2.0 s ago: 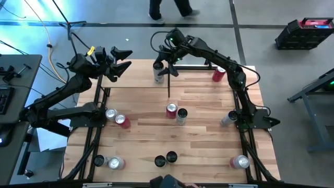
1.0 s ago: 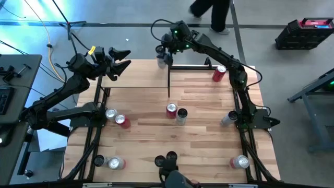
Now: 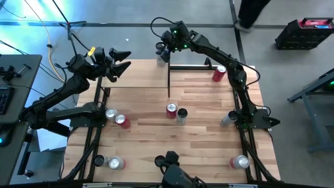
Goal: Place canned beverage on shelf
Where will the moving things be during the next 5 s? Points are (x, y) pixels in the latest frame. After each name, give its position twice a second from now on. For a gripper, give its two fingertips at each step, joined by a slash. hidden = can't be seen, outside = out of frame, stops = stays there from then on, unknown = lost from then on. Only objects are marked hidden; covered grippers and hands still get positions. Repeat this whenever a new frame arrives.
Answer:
robot's left gripper: (131, 52)/(131, 62) (130, 52)/(130, 62) (130, 52)/(130, 62) (130, 52)/(130, 62) (130, 53)/(130, 64) (132, 58)/(130, 70) (135, 68)/(131, 82) (137, 82)/(129, 95) (142, 92)/(136, 103) (143, 93)/(138, 103) (143, 91)/(139, 101)
robot's right gripper: (156, 52)/(160, 46) (156, 53)/(159, 47) (155, 54)/(159, 47) (155, 54)/(159, 45) (158, 43)/(162, 34) (176, 68)/(181, 57) (190, 117)/(198, 108) (208, 129)/(219, 125) (186, 121)/(193, 110) (183, 117)/(187, 104) (180, 120)/(184, 107)

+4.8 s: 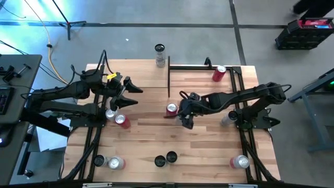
silver can with black lid: (182, 116) (181, 116) (181, 116) (178, 107) (166, 83) (156, 72) (158, 71) (160, 69) (160, 68) stops
robot's left gripper: (143, 92)/(138, 102) (143, 90)/(139, 100) (143, 89)/(139, 100) (143, 88)/(138, 99) (142, 83)/(137, 93) (140, 79)/(138, 89) (146, 74)/(150, 84) (151, 72)/(156, 81) stops
robot's right gripper: (180, 118)/(183, 106) (179, 118)/(183, 106) (179, 117)/(182, 109) (178, 110)/(180, 101) (168, 81)/(171, 71) (157, 71)/(158, 61) (160, 69)/(161, 60) (160, 70)/(161, 61) (159, 68)/(161, 59) (158, 67)/(160, 58) (157, 65)/(159, 55)

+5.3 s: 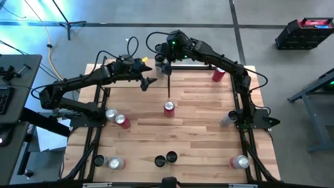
robot's right gripper: (156, 64)/(158, 54) (168, 70)/(170, 60) (163, 69)/(166, 58) (162, 67)/(165, 57) (164, 66)/(167, 56) (163, 69)/(165, 60) (164, 68)/(166, 58) (163, 68)/(165, 58) (167, 70)/(169, 60) (164, 72)/(169, 64) (165, 68)/(170, 60)

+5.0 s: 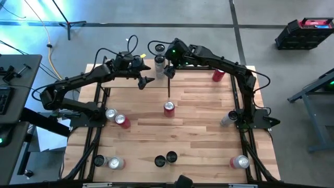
silver can with black lid: (229, 119) (229, 119) (229, 119) (229, 119) (229, 119) (229, 119) (229, 119) (229, 119) (224, 117) (213, 113) (197, 111)
robot's left gripper: (151, 69)/(155, 79) (150, 69)/(154, 79) (150, 69)/(154, 79) (145, 68)/(149, 78) (142, 77)/(143, 89) (140, 86)/(139, 99) (141, 84)/(142, 96) (148, 85)/(149, 97) (149, 86)/(150, 98) (147, 85)/(148, 97) (140, 81)/(141, 93)
robot's right gripper: (165, 68)/(170, 60) (165, 67)/(170, 59) (165, 66)/(171, 58) (175, 67)/(181, 58) (182, 78)/(190, 70) (199, 96)/(209, 90) (221, 107)/(234, 104) (225, 116)/(239, 112) (224, 118)/(235, 115) (218, 117)/(226, 114) (195, 110)/(197, 101)

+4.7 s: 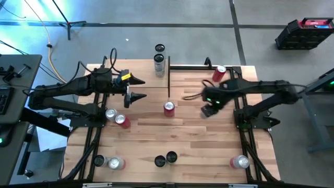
silver can with black lid: (208, 111) (190, 110) (187, 110) (186, 108) (185, 108) (185, 107) (185, 107) (185, 107) (184, 106) (182, 105) (171, 88)
robot's left gripper: (145, 83)/(146, 95) (137, 81)/(138, 92) (137, 80)/(138, 92) (137, 78)/(139, 90) (136, 74)/(139, 87) (136, 75)/(139, 87) (136, 77)/(138, 91) (138, 76)/(141, 89) (139, 77)/(142, 91) (134, 74)/(136, 87) (134, 72)/(136, 86)
robot's right gripper: (208, 112)/(215, 107) (194, 112)/(191, 103) (190, 110)/(184, 103) (189, 110)/(182, 102) (190, 110)/(185, 99) (185, 106)/(191, 96) (183, 108)/(189, 98) (182, 106)/(189, 96) (182, 108)/(188, 99) (180, 105)/(184, 99) (170, 88)/(173, 80)

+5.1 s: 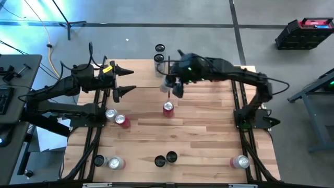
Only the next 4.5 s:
silver can with black lid: (168, 84) (158, 80) (159, 76) stops
robot's left gripper: (134, 72)/(136, 86) (134, 76)/(137, 88) (139, 77)/(143, 88) (143, 76)/(147, 88) (143, 77)/(147, 89) (143, 78)/(147, 90) (143, 78)/(147, 90) (143, 77)/(146, 89) (146, 79)/(150, 91) (148, 74)/(151, 85)
robot's right gripper: (166, 85)/(169, 76) (156, 79)/(158, 71) (157, 75)/(160, 67) (158, 76)/(160, 68) (156, 76)/(159, 68) (156, 76)/(159, 68) (156, 75)/(159, 67) (155, 75)/(159, 66) (154, 72)/(158, 62) (165, 80)/(169, 69)

